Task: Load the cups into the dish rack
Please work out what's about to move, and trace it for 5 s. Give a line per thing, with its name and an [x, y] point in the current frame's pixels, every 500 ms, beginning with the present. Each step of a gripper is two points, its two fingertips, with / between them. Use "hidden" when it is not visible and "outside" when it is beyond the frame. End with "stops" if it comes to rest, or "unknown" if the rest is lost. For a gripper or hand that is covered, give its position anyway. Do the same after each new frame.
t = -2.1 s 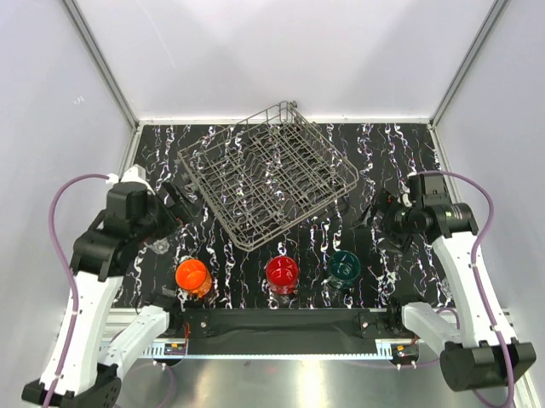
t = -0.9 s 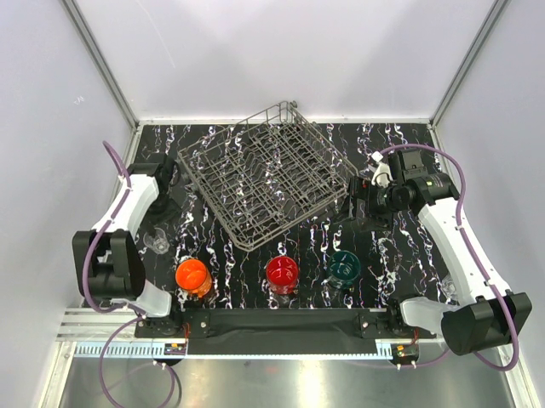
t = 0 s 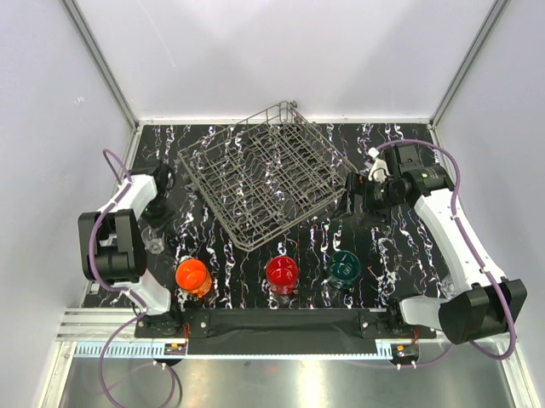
small clear glass: [153, 240] [164, 203] [228, 168] [266, 147] [279, 150] [284, 156] [283, 158] [282, 165] [296, 168] hidden hidden
robot's left gripper: [161, 236]/[161, 236] [171, 197]/[171, 197] [229, 160]/[229, 160] [263, 143]/[263, 143] [277, 146]/[277, 146] [278, 147]/[278, 147] [278, 161]/[276, 153] [251, 198]/[255, 181] [210, 210]/[225, 200] [174, 203]/[200, 198] [147, 196]/[178, 188]
robot's right gripper: [334, 218]/[358, 225] [318, 204]/[342, 209] [296, 180]/[312, 191] [285, 151]/[291, 164] [283, 146]/[287, 158] [281, 146]/[284, 155] [280, 150]/[284, 159] [281, 157]/[287, 166] [295, 160]/[307, 168] [294, 128]/[309, 130] [287, 123]/[301, 122]

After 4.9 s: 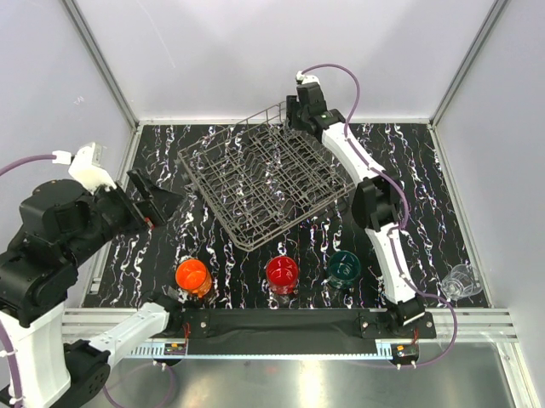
robot's left gripper: [151, 204]/[181, 196] [151, 186]/[185, 180] [151, 188]/[186, 183] [156, 186]/[191, 180] [158, 185]/[192, 179] [153, 193]/[187, 187] [172, 205]/[202, 200] [193, 258]/[216, 247] [192, 272]/[210, 259] [194, 276]/[211, 263] [202, 283]/[213, 274]
robot's right gripper: [288, 124]/[303, 123] [279, 131]/[293, 129] [280, 137]/[294, 134] [284, 140]/[298, 137] [281, 139]/[304, 136] [279, 139]/[303, 137] [280, 141]/[306, 138] [305, 196]/[334, 198] [317, 221]/[344, 225] [310, 236]/[334, 237] [310, 232]/[334, 232]

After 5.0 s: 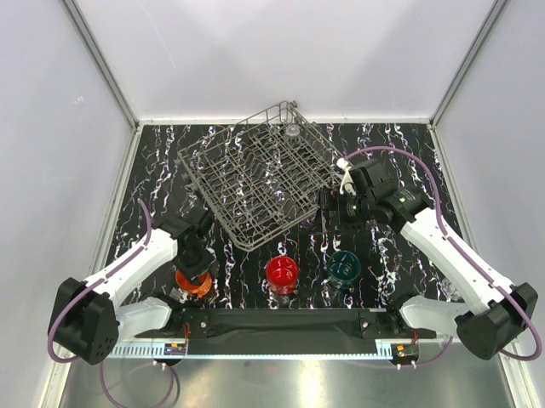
orange mug: [194, 280] [197, 271] [213, 225] [225, 182] [230, 160] [234, 158] [231, 162] [239, 170] [256, 161] [241, 146] [222, 143]
robot's left gripper: [203, 284]/[212, 276] [206, 265]/[207, 264] [217, 219]/[218, 218] [231, 178]/[231, 177] [237, 157]/[236, 157] [237, 157]/[237, 157] [239, 165]/[236, 160] [204, 205]/[214, 197] [171, 250]/[188, 243] [150, 262]/[167, 259] [142, 261]/[160, 258]
robot's right gripper: [311, 232]/[335, 232] [311, 228]/[337, 229] [293, 216]/[316, 220] [263, 186]/[275, 193] [250, 190]/[256, 193] [244, 187]/[246, 190] [240, 189]/[241, 190] [248, 198]/[250, 199] [263, 186]/[266, 186] [244, 157]/[247, 157] [229, 162]/[232, 161]

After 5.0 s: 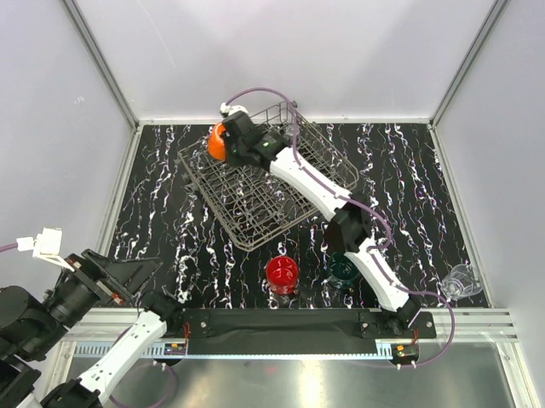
orange mug: [222, 143] [207, 168] [209, 170] [214, 172] [217, 172] stops
robot's left gripper: [142, 261]/[160, 258] [131, 270]/[145, 266] [133, 270]/[147, 264] [135, 270]/[149, 263] [136, 271]/[150, 263] [128, 271]/[141, 265] [141, 263]/[159, 259] [184, 264]/[207, 258] [193, 262]/[215, 258] [192, 265]/[213, 261] [191, 266]/[212, 262]
robot's right gripper: [229, 162]/[232, 161] [216, 185]/[219, 184] [217, 186]/[220, 185] [222, 190]/[224, 189] [216, 190]/[225, 186] [214, 190]/[236, 180] [225, 165]/[252, 155] [293, 212]/[319, 208] [320, 248]/[340, 252] [328, 250]/[344, 257] [334, 243]/[348, 253]

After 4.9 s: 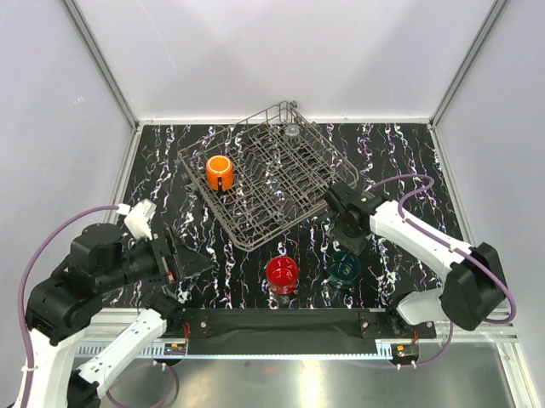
dark green mug: [343, 269] [343, 269] [349, 257] [341, 228] [316, 187] [302, 151] [303, 139] [313, 147] [311, 149] [300, 155] [266, 166]
robot's left gripper: [191, 265]/[212, 262] [188, 267]/[209, 264] [191, 265]/[212, 263] [211, 232]/[225, 232] [238, 187]/[247, 188] [259, 180]/[267, 191] [282, 169]/[293, 179] [308, 167]/[312, 170] [303, 172]/[304, 172] [291, 177]/[292, 177] [248, 185]/[249, 185]
robot's right gripper: [334, 242]/[349, 252] [333, 253]/[343, 261] [340, 257]/[342, 258] [336, 215]/[337, 216] [309, 164]/[310, 165] [308, 130]/[307, 133] [316, 125]/[315, 127] [330, 128]/[328, 130] [328, 135]/[325, 139] [327, 135]/[312, 161] [322, 166]/[317, 196]

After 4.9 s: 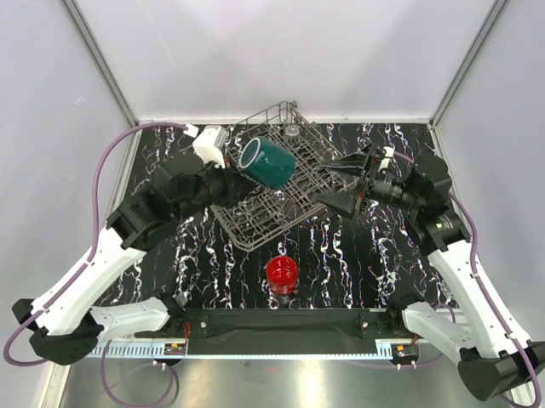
dark green mug: [267, 163] [260, 182] [257, 191] stops
robot's left gripper: [252, 184]/[254, 184] [238, 200]/[240, 200] [238, 202]/[240, 202] [240, 205]/[241, 205] [231, 206]/[249, 208] [225, 197]/[253, 199] [220, 207]/[248, 206] [207, 233]/[232, 233] [192, 244]/[217, 245] [181, 252]/[206, 252] [176, 255]/[202, 254]
robot's right gripper: [322, 165]/[316, 195] [330, 165]/[329, 194] [335, 170]/[342, 195] [333, 168]/[342, 193] [332, 169]/[341, 194] [332, 178]/[339, 205] [336, 192]/[345, 218] [336, 207]/[348, 230] [295, 239]/[317, 249] [258, 265]/[281, 264] [264, 281]/[280, 278]

